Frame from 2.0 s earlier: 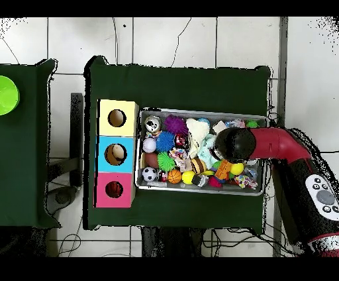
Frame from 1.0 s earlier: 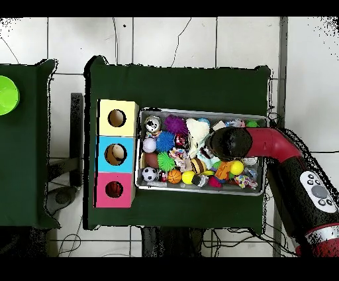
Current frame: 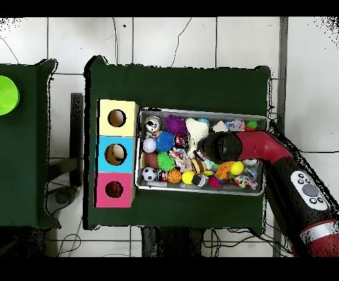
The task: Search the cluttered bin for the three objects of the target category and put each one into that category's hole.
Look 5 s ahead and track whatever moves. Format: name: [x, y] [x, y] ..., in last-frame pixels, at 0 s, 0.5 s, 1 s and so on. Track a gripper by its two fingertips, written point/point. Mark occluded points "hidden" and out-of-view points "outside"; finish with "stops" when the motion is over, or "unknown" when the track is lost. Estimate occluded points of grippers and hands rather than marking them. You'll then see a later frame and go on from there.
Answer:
light blue cloth: [208, 151] [202, 152] [187, 153] [172, 152] [169, 151] [167, 150] [167, 148] [170, 148] [176, 148] [184, 148] [194, 150]
gripper: [201, 146]/[201, 146] [196, 147]/[196, 147] [177, 155]/[177, 155] [162, 160]/[162, 160] [161, 159]/[161, 159] [161, 150]/[161, 150] [161, 147]/[161, 147] [165, 148]/[165, 148] [178, 148]/[178, 148] [192, 149]/[192, 149] [205, 155]/[205, 155]

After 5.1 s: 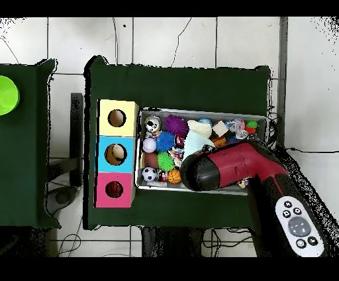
light blue cloth: [197, 150] [206, 154] [209, 155] stops
gripper: [206, 156]/[206, 156] [217, 164]/[223, 155] [216, 161]/[222, 152] [193, 156]/[199, 146] [161, 147]/[165, 138] [138, 144]/[141, 134] [144, 144]/[148, 134] [156, 143]/[161, 134] [166, 140]/[171, 131] [168, 138]/[174, 129] [166, 141]/[172, 133]

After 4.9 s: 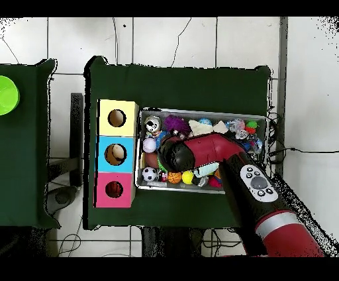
light blue cloth: [209, 154] [209, 154] [209, 154] [209, 154] [210, 154] [211, 154] [213, 154] [215, 155] [216, 156] stops
blue spiky ball: [166, 141] [166, 141] [166, 141] [166, 141] [168, 141] [171, 140] [180, 140] [187, 143] [192, 145] [197, 148] [204, 149]
cream cloth: [200, 133] [200, 133] [200, 133] [200, 133] [201, 133] [202, 133] [206, 132] [211, 131] stops
crushed red can: [181, 140] [181, 140] [181, 140] [181, 140] [184, 140] [187, 139] [194, 137] [201, 137] [204, 137] [205, 137] [206, 135]
multicolored crumpled wrapper: hidden hidden hidden hidden [180, 159] [182, 159] [186, 161] [188, 163] [191, 164] [195, 165] [200, 165]
gripper: [166, 141]/[172, 132] [167, 146]/[172, 137] [167, 151]/[173, 143] [170, 146]/[170, 146] [175, 144]/[175, 144] [177, 144]/[177, 144] [189, 143]/[189, 143] [197, 146]/[197, 146] [202, 147]/[202, 147] [208, 149]/[208, 149] [216, 151]/[216, 151]

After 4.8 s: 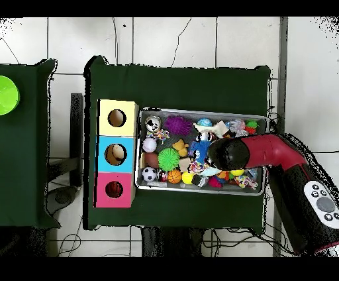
blue spiky ball: [201, 150] [209, 147] [215, 142] [214, 136] [203, 129] [195, 131] [192, 133] [190, 133] [190, 133] hidden hidden
cream cloth: [213, 132] [210, 134] [207, 135] [205, 138] [206, 140] [206, 140] hidden hidden hidden hidden [212, 135]
crushed red can: [206, 137] [208, 133] [212, 128] [213, 123] [213, 120] [209, 120] stops
multicolored crumpled wrapper: [199, 166] [202, 163] [197, 155] [188, 146] [185, 144] [184, 144] [185, 144] [186, 145] hidden hidden hidden
gripper: [213, 151]/[213, 151] [220, 148]/[220, 148] [223, 142]/[223, 142] [226, 134]/[226, 134] [213, 129]/[213, 129] [204, 132]/[204, 132] [201, 140]/[201, 130] [201, 136]/[201, 126] [194, 135]/[195, 124] [168, 138]/[168, 128] [151, 142]/[151, 132]

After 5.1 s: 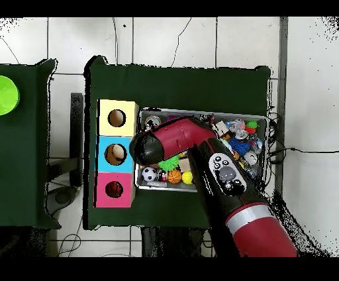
gripper: [153, 142]/[153, 132] [167, 141]/[167, 131] [178, 141]/[179, 130] [178, 141]/[180, 132] [179, 144]/[180, 134] [181, 145]/[182, 135] [180, 147]/[182, 138] [180, 147]/[182, 137] [174, 145]/[178, 137] [173, 145]/[177, 136] [171, 145]/[175, 136]

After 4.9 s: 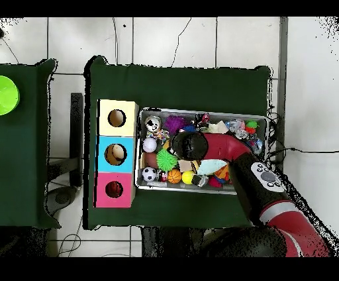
gripper: [171, 145]/[175, 136] [165, 145]/[169, 136] [158, 151]/[162, 142] [157, 152]/[161, 143] [158, 150]/[162, 141] [159, 146]/[163, 137] [161, 146]/[165, 136] [163, 148]/[166, 139] [167, 151]/[171, 142] [168, 150]/[171, 141] [168, 147]/[172, 138]

